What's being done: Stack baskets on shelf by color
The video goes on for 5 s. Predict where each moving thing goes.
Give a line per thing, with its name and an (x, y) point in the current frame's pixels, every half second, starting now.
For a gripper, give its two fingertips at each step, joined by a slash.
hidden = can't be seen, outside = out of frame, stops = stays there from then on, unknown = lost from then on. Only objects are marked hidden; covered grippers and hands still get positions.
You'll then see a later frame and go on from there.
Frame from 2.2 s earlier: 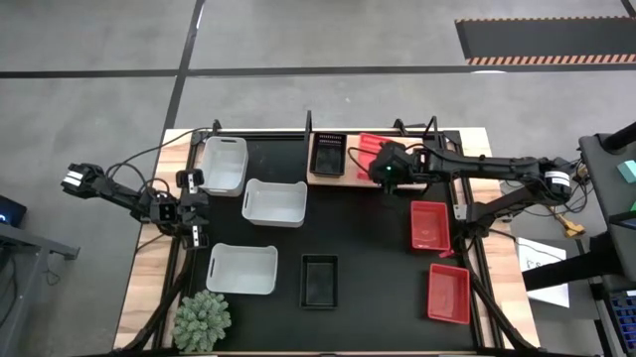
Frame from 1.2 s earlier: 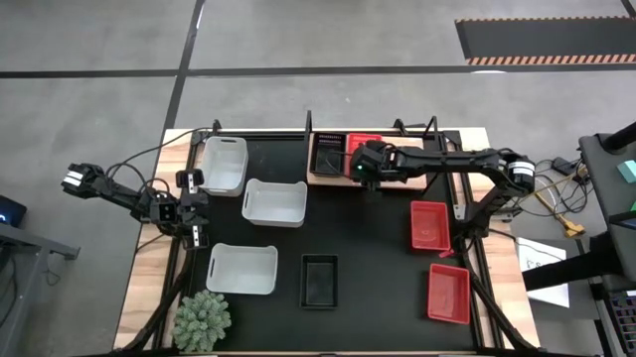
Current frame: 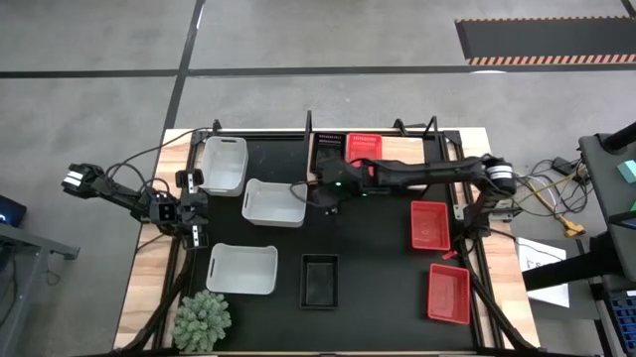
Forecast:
white plastic basket: (274, 203) (274, 203) (274, 203) (274, 203) (275, 202) (281, 193) (289, 173) (343, 123) (373, 135) (402, 147) (409, 150)
right gripper: (321, 191)/(327, 206) (306, 201)/(318, 211) (301, 201)/(314, 212) (299, 202)/(311, 212) (301, 206)/(305, 209) (303, 209)/(306, 212) (309, 196)/(311, 199) (347, 156)/(348, 160) (375, 166)/(375, 170) (402, 177)/(402, 180) (407, 179)/(407, 183)

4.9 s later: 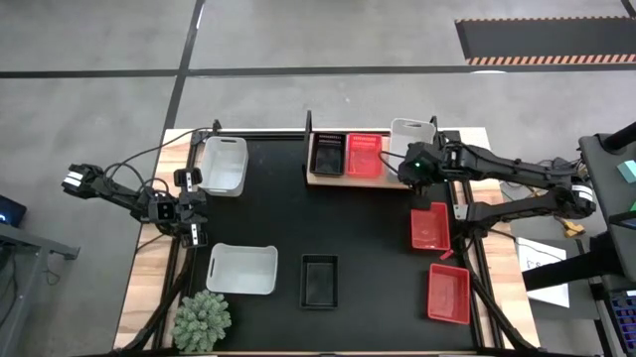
right gripper: (408, 178)/(408, 182) (403, 179)/(403, 183) (402, 178)/(402, 182) (403, 176)/(402, 184) (403, 173)/(402, 185) (401, 173)/(400, 189) (387, 186)/(387, 203) (367, 206)/(367, 224) (347, 218)/(349, 236) (333, 227)/(337, 244) (329, 230)/(333, 247)

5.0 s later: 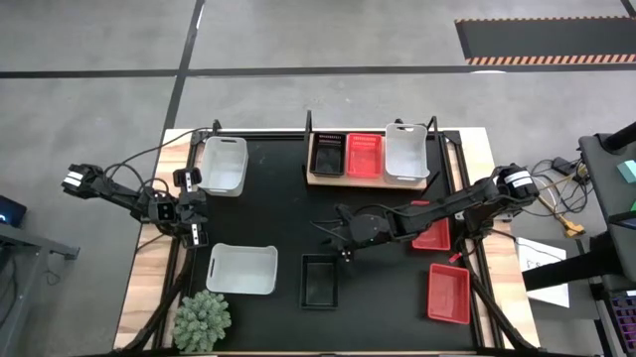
black plastic basket: (319, 282) (319, 282) (319, 282) (319, 282) (319, 282) (319, 282) (319, 276) (320, 264) (320, 253) (335, 197) (332, 155)
right gripper: (329, 230)/(333, 247) (329, 230)/(333, 247) (321, 241)/(326, 259) (313, 254)/(319, 271) (320, 282)/(324, 298) (321, 297)/(323, 310) (320, 297)/(322, 306) (321, 288)/(323, 295) (322, 279)/(323, 284) (336, 222)/(336, 226) (331, 177)/(331, 181)

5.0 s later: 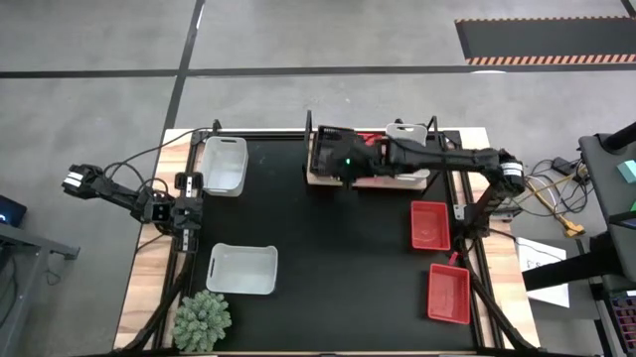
left gripper: (195, 213)/(195, 217) (194, 212)/(194, 216) (194, 212)/(194, 216) (194, 212)/(194, 216) (194, 212)/(194, 216) (194, 212)/(194, 216) (194, 212)/(194, 216) (197, 210)/(197, 214) (223, 200)/(224, 206) (236, 191)/(238, 201) (232, 187)/(232, 201)
right gripper: (331, 175)/(331, 178) (332, 167)/(332, 171) (331, 170)/(331, 174) (330, 172)/(330, 176) (330, 170)/(329, 179) (332, 165)/(329, 179) (346, 174)/(345, 190) (358, 228)/(363, 245) (392, 232)/(396, 247) (405, 220)/(408, 233) (402, 213)/(403, 222)

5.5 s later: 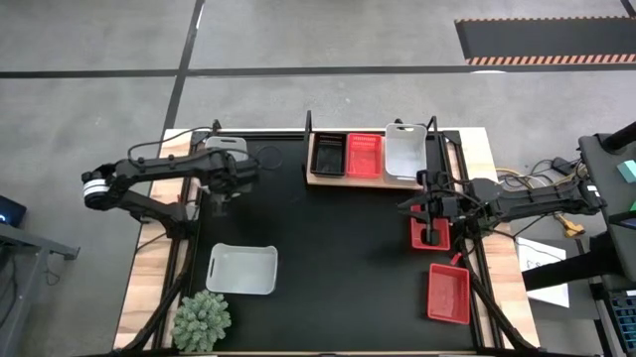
white plastic basket: (224, 166) (224, 165) (225, 160) (237, 143) (290, 135) (351, 135) (383, 134) (391, 134) stops
left gripper: (228, 183)/(227, 201) (224, 186)/(223, 199) (224, 187)/(224, 191) (237, 173)/(237, 177) (290, 170)/(290, 174) (350, 171)/(351, 175) (383, 170)/(384, 174) (394, 167)/(395, 171) (399, 165)/(400, 169) (402, 163)/(403, 167) (402, 160)/(403, 164)
right gripper: (399, 205)/(399, 211) (397, 207)/(397, 212) (398, 209)/(399, 214) (405, 208)/(406, 214) (420, 205)/(420, 210) (431, 206)/(431, 211) (436, 206)/(436, 211) stops

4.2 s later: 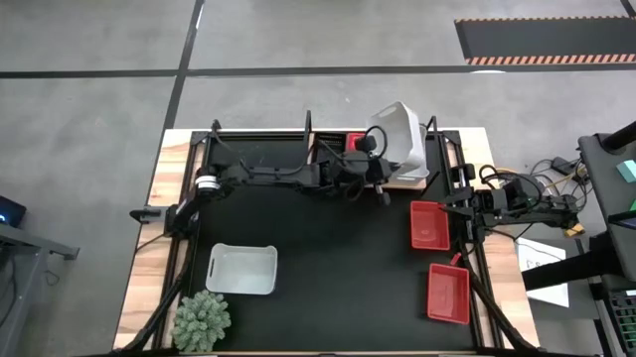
white plastic basket: (396, 139) (395, 138) (395, 137) (395, 135) (395, 134) (379, 144) (379, 149) (382, 152) (388, 149) (393, 144) (393, 142)
left gripper: (401, 165)/(402, 169) (402, 162)/(403, 166) (402, 159)/(403, 162) (402, 156)/(403, 160) (404, 159)/(405, 163) (391, 171)/(391, 175) (390, 178)/(390, 182) (393, 182)/(393, 186) (395, 182)/(395, 191) (396, 178)/(395, 197) (388, 178)/(387, 197)
right gripper: (438, 204)/(438, 209) (438, 204)/(438, 209) (438, 204)/(438, 209) (438, 204)/(438, 209) (433, 191)/(433, 198) (413, 175)/(415, 192) (402, 167)/(403, 187) (401, 168)/(402, 182) (404, 172)/(406, 179) stops

